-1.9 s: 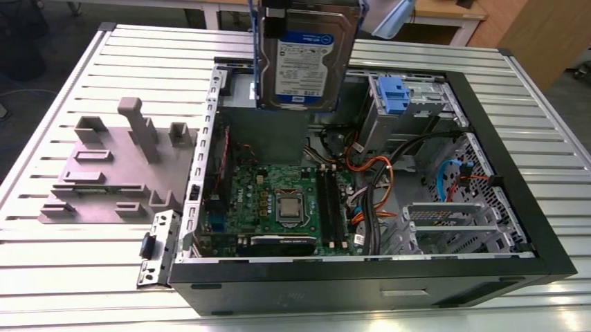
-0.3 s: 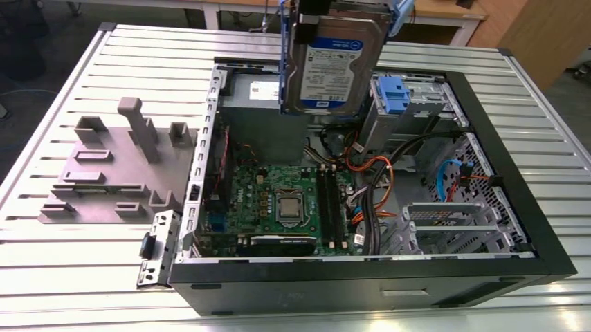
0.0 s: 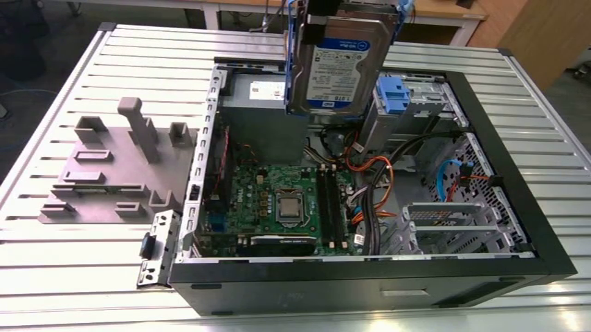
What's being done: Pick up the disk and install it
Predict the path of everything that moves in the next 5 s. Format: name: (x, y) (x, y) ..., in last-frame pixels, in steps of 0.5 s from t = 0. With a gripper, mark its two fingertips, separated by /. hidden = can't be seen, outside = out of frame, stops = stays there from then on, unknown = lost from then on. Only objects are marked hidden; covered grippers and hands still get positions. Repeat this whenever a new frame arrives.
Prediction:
hard drive in blue caddy: (340, 60) (341, 60) (341, 60) (341, 60) (341, 64) (342, 68) (342, 73) (345, 76) (348, 78) (351, 81) (355, 83)
black two-finger gripper: (312, 43)/(312, 34) (314, 43)/(314, 34) (314, 43)/(314, 34) (314, 44)/(314, 35) (314, 47)/(314, 38) (315, 51)/(315, 42) (316, 57)/(316, 47) (319, 60)/(319, 50) (322, 63)/(321, 52) (324, 65)/(324, 55) (327, 68)/(326, 58)

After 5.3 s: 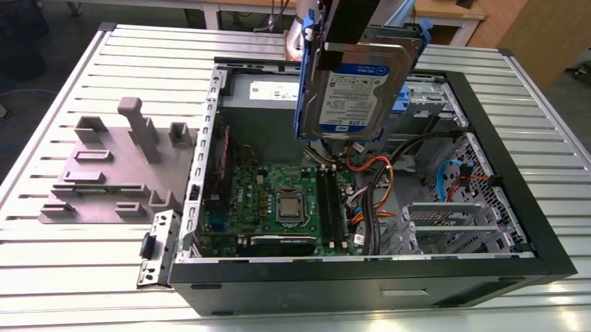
hard drive in blue caddy: (356, 85) (358, 89) (359, 94) (360, 99) (368, 105) (381, 112) (391, 118) (400, 121) (406, 127) (412, 134) (420, 139)
black two-finger gripper: (329, 69)/(328, 59) (330, 75)/(329, 64) (331, 80)/(330, 69) (332, 85)/(331, 74) (340, 92)/(339, 81) (354, 100)/(352, 89) (366, 106)/(364, 95) (375, 111)/(372, 100) (381, 118)/(378, 106) (386, 126)/(383, 114) (395, 131)/(392, 119)

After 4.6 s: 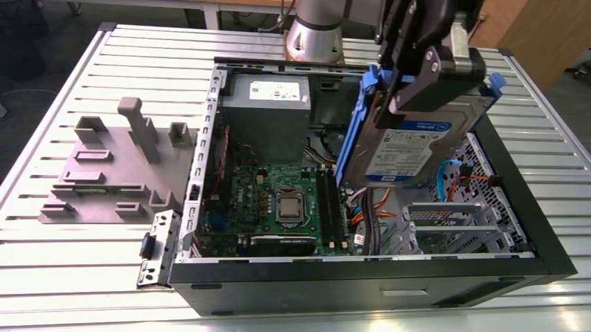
hard drive in blue caddy: (413, 136) (421, 139) (430, 143) (439, 147) (456, 150) (472, 153) (485, 155) (488, 160) (492, 166) (498, 172) (498, 176)
black two-finger gripper: (387, 127)/(384, 115) (396, 132)/(393, 120) (406, 137)/(403, 125) (416, 142)/(412, 129) (433, 146)/(429, 133) (451, 148)/(446, 135) (465, 150)/(461, 137) (469, 157)/(465, 144) (474, 163)/(470, 150) (480, 171)/(476, 157) (481, 174)/(477, 160)

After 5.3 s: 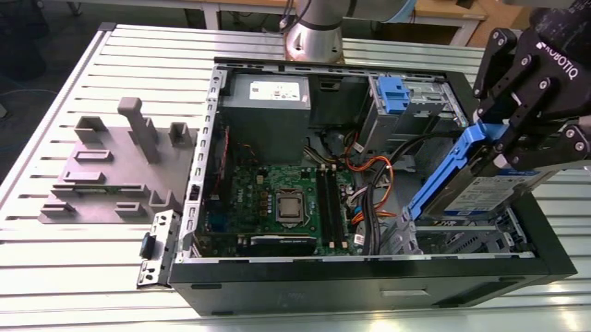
hard drive in blue caddy: (499, 178) (497, 180) (495, 182) (493, 184) (490, 186) (489, 187) (488, 188) (479, 195) (438, 223) stops
black two-finger gripper: (482, 176)/(477, 162) (481, 178)/(476, 164) (479, 180)/(474, 166) (476, 183)/(471, 169) (474, 186)/(469, 172) (473, 186)/(468, 173) (472, 187)/(468, 174) (472, 189)/(466, 171) (473, 194)/(458, 155) (467, 196)/(454, 163) (460, 195)/(452, 173)

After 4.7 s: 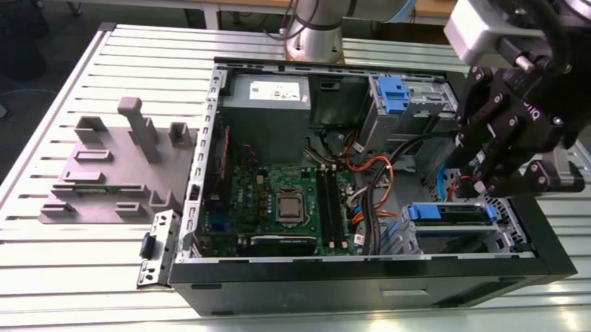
black two-finger gripper: (464, 196)/(452, 166) (458, 194)/(451, 177) (451, 195)/(449, 186) (446, 199)/(444, 192) (443, 203)/(441, 196) (440, 206)/(439, 198) (440, 206)/(439, 198) (440, 206)/(439, 198) (444, 206)/(442, 199) (453, 206)/(452, 199) (461, 206)/(459, 199)

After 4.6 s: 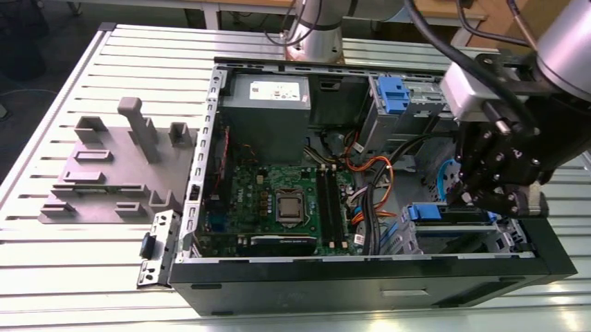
black two-finger gripper: (455, 207)/(453, 199) (462, 206)/(460, 198) (470, 205)/(467, 197) (477, 204)/(474, 197) (480, 201)/(478, 194) (484, 198)/(481, 191) (488, 195)/(485, 187) (489, 194)/(486, 187) (490, 193)/(487, 185) (490, 190)/(488, 183) (491, 187)/(488, 180)

